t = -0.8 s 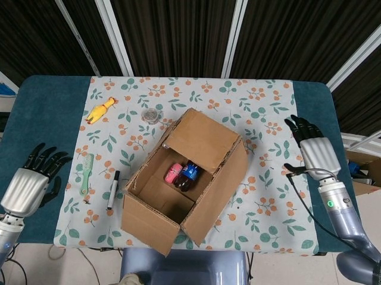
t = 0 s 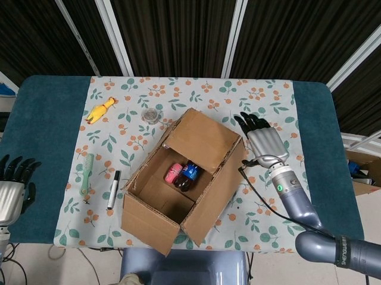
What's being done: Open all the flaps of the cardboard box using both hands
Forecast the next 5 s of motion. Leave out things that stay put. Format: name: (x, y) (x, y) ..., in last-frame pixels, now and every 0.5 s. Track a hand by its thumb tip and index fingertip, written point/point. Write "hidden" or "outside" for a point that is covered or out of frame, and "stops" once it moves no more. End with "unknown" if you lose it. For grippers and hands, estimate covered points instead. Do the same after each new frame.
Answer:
brown cardboard box: (184, 180) (184, 180) (184, 180) (184, 180) (184, 180) (184, 180) (185, 179) (186, 178) (186, 177) (187, 176) (188, 173)
left robot hand: (32, 183)/(41, 163) (27, 181)/(34, 160) (23, 179)/(30, 158) (19, 178)/(26, 156) (18, 178)/(25, 156) (17, 178)/(24, 156) stops
right robot hand: (243, 162)/(235, 116) (221, 173)/(212, 128) (197, 176)/(190, 127) (185, 181)/(186, 128) (182, 183)/(185, 130) (184, 181)/(187, 129) (189, 178)/(188, 126) (196, 166)/(190, 117) (204, 151)/(196, 104) (214, 133)/(206, 86) (223, 117)/(217, 70)

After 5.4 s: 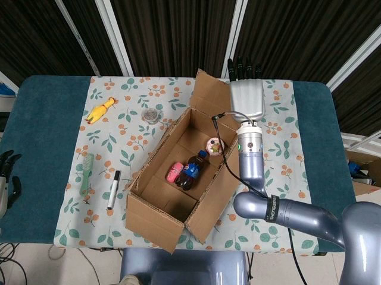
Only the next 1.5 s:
brown cardboard box: (190, 169) (188, 175) stops
left robot hand: (15, 176)/(21, 155) (12, 175)/(19, 154) (17, 178)/(24, 156) (22, 182)/(29, 160)
right robot hand: (233, 105)/(230, 59) (234, 106)/(233, 68) (245, 115)/(247, 74) (284, 146)/(291, 100)

